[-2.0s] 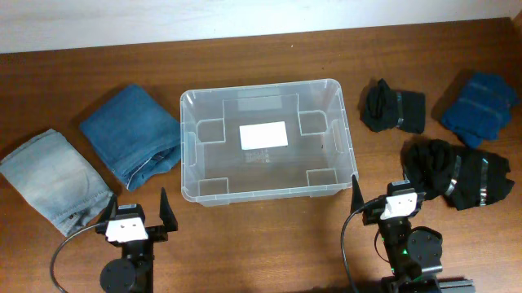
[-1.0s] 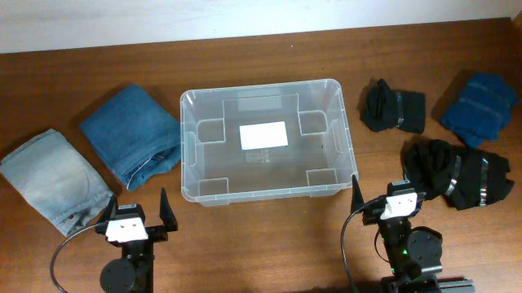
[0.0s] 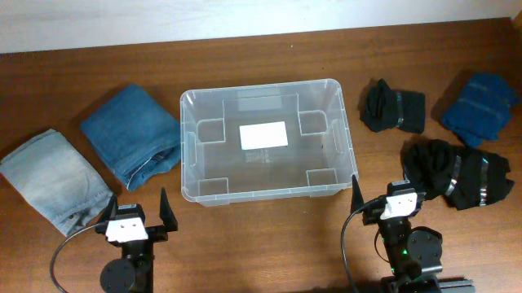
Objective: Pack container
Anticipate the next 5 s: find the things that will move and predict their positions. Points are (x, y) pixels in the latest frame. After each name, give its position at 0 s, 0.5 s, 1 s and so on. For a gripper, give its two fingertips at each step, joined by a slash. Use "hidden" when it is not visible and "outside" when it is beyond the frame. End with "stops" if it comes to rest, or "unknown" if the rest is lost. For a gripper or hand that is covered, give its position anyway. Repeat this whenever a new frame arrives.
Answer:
blue taped cloth bundle: (479, 108) (479, 108) (479, 108) (479, 108) (479, 108) (479, 108) (479, 105) (476, 90) (365, 67) (237, 130) (229, 144)
left gripper: (114, 194)/(163, 188) (114, 194)/(163, 188) (109, 179)/(152, 174) (108, 165)/(146, 160) (111, 158)/(148, 153) (114, 151)/(150, 146) (114, 151)/(150, 146) (114, 151)/(150, 146) (111, 151)/(144, 146) stops
right gripper: (354, 175)/(405, 167) (352, 175)/(402, 166) (360, 158)/(403, 150) (392, 140)/(423, 132) (436, 128)/(455, 119) (480, 116)/(486, 106) (476, 119)/(481, 111) (477, 104)/(481, 96) (367, 94)/(369, 85) (234, 140)/(232, 132) (225, 144)/(224, 136)

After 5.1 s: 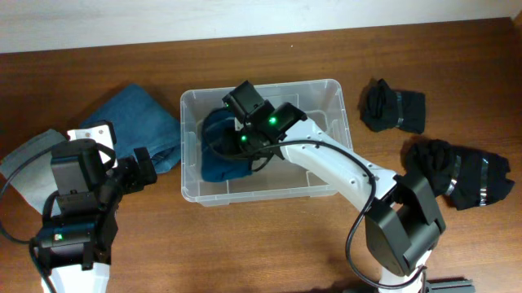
blue taped cloth bundle: (228, 146) (234, 157) stops
large black taped cloth bundle: (457, 173) (457, 173) (457, 173) (458, 173) (453, 168) (415, 150) (314, 133) (283, 149) (293, 153) stops
right gripper: (223, 145)/(223, 137) (287, 138)/(294, 120) (451, 118)/(471, 101) (477, 193)/(486, 179) (458, 181)/(464, 170) (426, 161)/(431, 151) (324, 142)/(324, 132) (283, 147)/(280, 137) (283, 154)/(280, 143) (268, 165)/(263, 152) (330, 134)/(332, 119)

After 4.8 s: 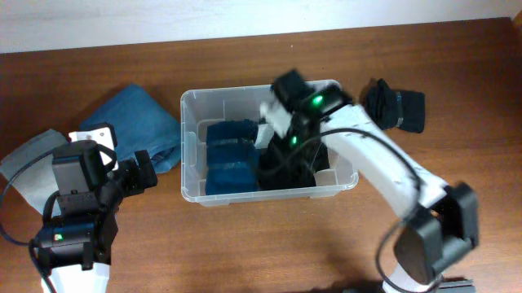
small black taped cloth bundle: (393, 108) (393, 108) (393, 108) (387, 97) (384, 96) (383, 97) (381, 98) (381, 98) (389, 65) (316, 103) (260, 137)
right gripper: (269, 161)/(263, 146) (423, 94)/(436, 77) (400, 122)/(405, 103) (395, 119)/(401, 103) (382, 114)/(386, 93) (377, 116)/(377, 98) (372, 119)/(371, 104) (372, 114)/(371, 104) (387, 81)/(386, 72) (317, 114)/(314, 105) (270, 137)/(263, 123)

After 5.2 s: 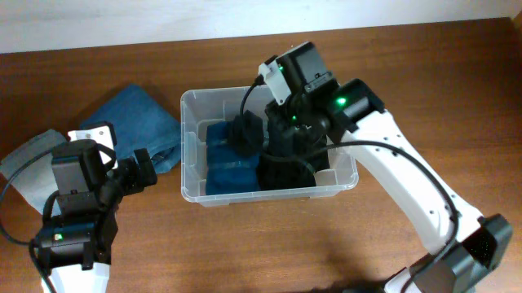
folded dark blue jeans: (133, 136) (133, 136) (133, 136) (133, 136) (133, 136) (136, 135) (142, 127) (173, 90) (292, 112) (295, 137) (294, 145)
left gripper: (110, 152)/(144, 149) (110, 152)/(144, 149) (107, 150)/(139, 147) (105, 142)/(133, 143) (106, 125)/(125, 139) (114, 122)/(127, 135) (123, 126)/(126, 131) (163, 93)/(161, 101) (282, 108)/(280, 117) (298, 126)/(298, 138) (290, 122)/(285, 144)
right gripper: (276, 132)/(266, 112) (251, 145)/(241, 129) (256, 127)/(246, 107) (283, 105)/(273, 79) (327, 99)/(323, 68) (340, 98)/(337, 65) (350, 97)/(348, 64) (411, 89)/(419, 53) (436, 93)/(454, 54) stops

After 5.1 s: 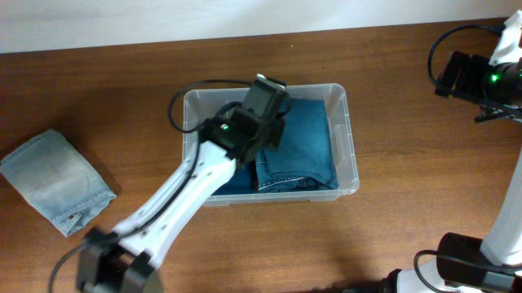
folded light blue jeans: (57, 181) (57, 181) (57, 181) (57, 181) (57, 181) (67, 169) (94, 122) (169, 115) (233, 133) (231, 140) (228, 141)
left gripper: (285, 119)/(279, 145) (249, 111)/(244, 137) (149, 117)/(155, 140) (48, 144)/(64, 158) (53, 170)/(64, 173) (64, 183)/(71, 180) (93, 141)/(100, 137) (165, 130)/(171, 125) (223, 145)/(227, 141) (206, 122)/(206, 130) (203, 82)/(198, 107)

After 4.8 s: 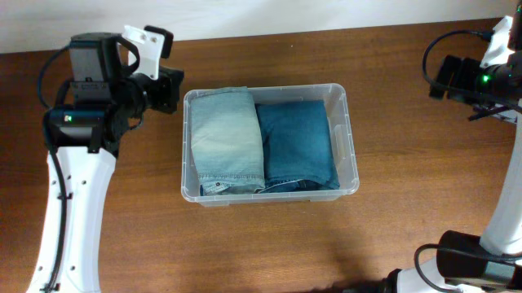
left gripper: (181, 73)/(177, 99) (236, 94)/(229, 119) (246, 112)/(241, 132) (248, 142)/(240, 164) (209, 98)/(205, 126) (117, 82)/(133, 82) (95, 141)/(125, 134) (96, 177)/(138, 185) (108, 190)/(146, 203) (109, 194)/(147, 206) (110, 197)/(149, 208)
right gripper: (431, 96)/(447, 57) (431, 96)/(447, 57) (431, 96)/(447, 57) (431, 95)/(447, 56) (408, 89)/(418, 53) (368, 79)/(368, 43) (377, 127)/(386, 99) (374, 191)/(414, 184) (373, 196)/(418, 189) (366, 190)/(413, 181) (360, 184)/(409, 173)

